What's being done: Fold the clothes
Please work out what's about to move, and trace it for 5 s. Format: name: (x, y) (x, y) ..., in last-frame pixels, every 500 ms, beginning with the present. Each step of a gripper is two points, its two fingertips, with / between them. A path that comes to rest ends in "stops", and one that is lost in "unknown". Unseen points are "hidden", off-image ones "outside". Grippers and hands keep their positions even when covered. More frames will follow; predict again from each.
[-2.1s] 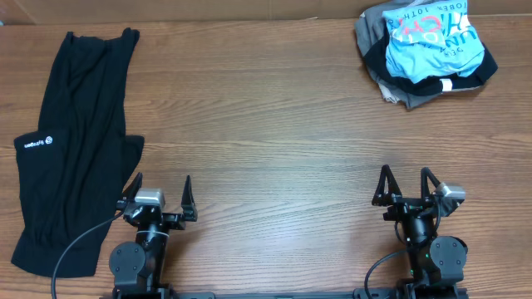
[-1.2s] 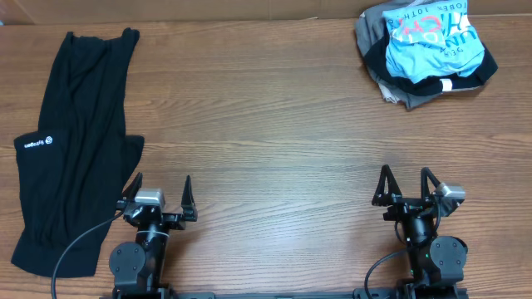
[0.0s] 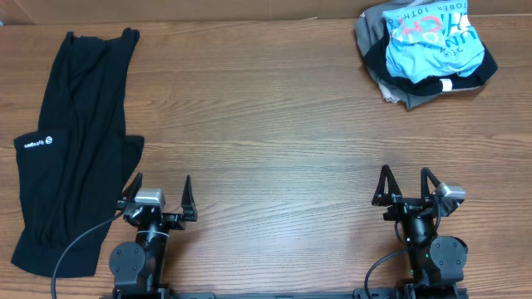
black t-shirt: (76, 156) (76, 156) (76, 156) (76, 156) (76, 156) (76, 156) (76, 156) (76, 156) (80, 153) (119, 133) (222, 108)
robot's left gripper: (142, 175)/(187, 177) (142, 175)/(187, 177) (142, 175)/(187, 177) (144, 172)/(189, 176) (132, 154)/(181, 156) (132, 121)/(179, 123) (142, 124)/(181, 126) (122, 148)/(150, 147) (135, 157)/(135, 157) (187, 107)/(187, 107) (303, 74)/(335, 87)
robot's right gripper: (386, 167)/(424, 169) (386, 167)/(424, 169) (386, 167)/(424, 169) (381, 167)/(419, 165) (386, 167)/(427, 163) (376, 127)/(417, 131) (346, 117)/(380, 123) (344, 117)/(375, 123) (346, 117)/(373, 122) (355, 117)/(376, 121) (373, 113)/(396, 122)

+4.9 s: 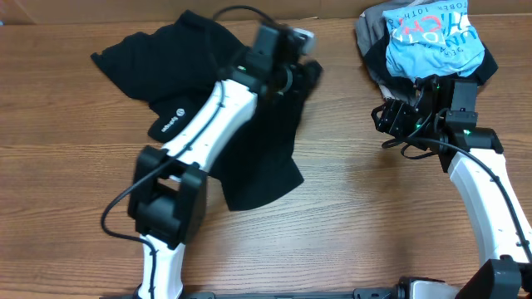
black t-shirt: (220, 108) (226, 110) (226, 110) (226, 110) (226, 110) (226, 110) (235, 105) (273, 105) stops
robot's left gripper: (295, 73)/(312, 79) (244, 71)/(280, 75) (137, 59)/(174, 52) (121, 59)/(159, 51) (120, 62)/(158, 55) (119, 63)/(158, 56) (118, 67)/(157, 60) (119, 76)/(159, 69) (121, 77)/(160, 69) (125, 95)/(164, 87) (146, 115)/(183, 109)
robot's right gripper: (374, 113)/(396, 122) (361, 117)/(384, 125) (303, 154)/(324, 151) (296, 175)/(314, 171) (288, 174)/(302, 170) (298, 171)/(299, 171) (334, 165)/(334, 165) (389, 148)/(390, 148) (380, 129)/(392, 137) (337, 134)/(366, 140) (311, 145)/(345, 149)

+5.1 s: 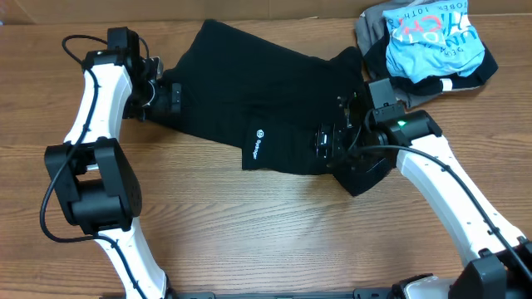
robot's left gripper: (146, 113)/(182, 108) (139, 112)/(163, 101) (136, 114)/(154, 104) (140, 116)/(152, 109) (147, 115)/(147, 115) (147, 117)/(147, 117) (147, 118)/(147, 118) (138, 122)/(138, 121) (138, 123)/(139, 122) stops
robot's right gripper: (311, 146)/(345, 150) (313, 146)/(342, 149) (312, 143)/(340, 146) (288, 135)/(313, 134) (273, 153)/(294, 149) (281, 157)/(288, 155) (301, 181)/(301, 181) (306, 195)/(308, 195) (255, 173)/(275, 162) (260, 174)/(271, 167) (295, 202)/(295, 202)

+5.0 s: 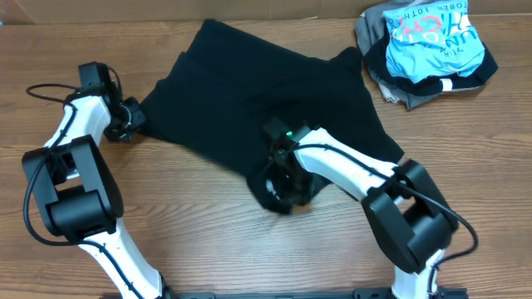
black t-shirt: (273, 115) (265, 125) (257, 135) (248, 140) (248, 140) (248, 140) (248, 140) (239, 138) (194, 132) (184, 131) (183, 132)
robot's left gripper: (137, 126)/(137, 126) (128, 131)/(129, 131) (117, 145)/(117, 145) (90, 137)/(110, 128) (107, 84)/(139, 78) (192, 47)/(224, 56) (195, 65)/(227, 73) (178, 70)/(211, 74) (94, 99)/(128, 88) (95, 115)/(130, 103) (81, 73)/(119, 60)
robot's right gripper: (295, 202)/(295, 202) (307, 227)/(307, 227) (289, 242)/(290, 242) (281, 229)/(310, 227) (312, 153)/(339, 160) (316, 152)/(343, 157) (315, 152)/(344, 157) (313, 147)/(342, 152) (308, 133)/(337, 138) (298, 132)/(325, 135) (274, 138)/(298, 135)

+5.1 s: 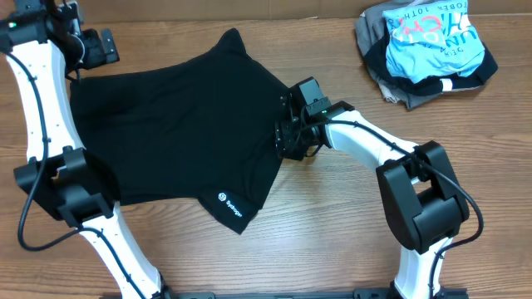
black t-shirt: (183, 132) (198, 132) (213, 131) (221, 131) stops
robot's left gripper: (77, 66)/(116, 53) (90, 62)/(130, 50) (93, 65)/(134, 53) (86, 62)/(130, 49) (97, 103)/(140, 83) (95, 163)/(138, 136) (133, 215)/(166, 186) (134, 237)/(154, 204) (116, 239)/(125, 212) (119, 218)/(119, 216) (120, 215)/(120, 215)
robot's right gripper: (274, 140)/(298, 137) (290, 142)/(316, 139) (327, 129)/(354, 131) (338, 85)/(375, 87) (353, 117)/(394, 123) (342, 151)/(388, 171) (327, 179)/(370, 198) (321, 173)/(363, 190) (308, 179)/(349, 191) (304, 184)/(344, 195) (294, 191)/(334, 200)

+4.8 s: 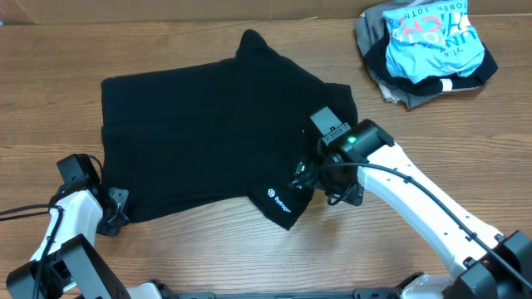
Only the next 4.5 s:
black t-shirt: (221, 131) (221, 131) (221, 131) (221, 131) (223, 132) (228, 135) (231, 137) (234, 139) (236, 132) (237, 126)
robot's left gripper: (119, 217)/(119, 217) (122, 212)/(122, 212) (122, 211)/(122, 211) (122, 211)/(122, 211) (125, 213)/(125, 213) (134, 219)/(134, 219) (129, 212)/(129, 212) (124, 201)/(124, 201) (117, 172)/(117, 172) (115, 153)/(115, 152)
robot's right gripper: (302, 186)/(341, 196) (289, 201)/(329, 207) (286, 217)/(320, 221) (285, 218)/(311, 219) (291, 221)/(306, 221) (316, 228)/(316, 228) (349, 222)/(349, 222) (332, 184)/(332, 184) (340, 142)/(340, 142) (336, 120)/(336, 120)

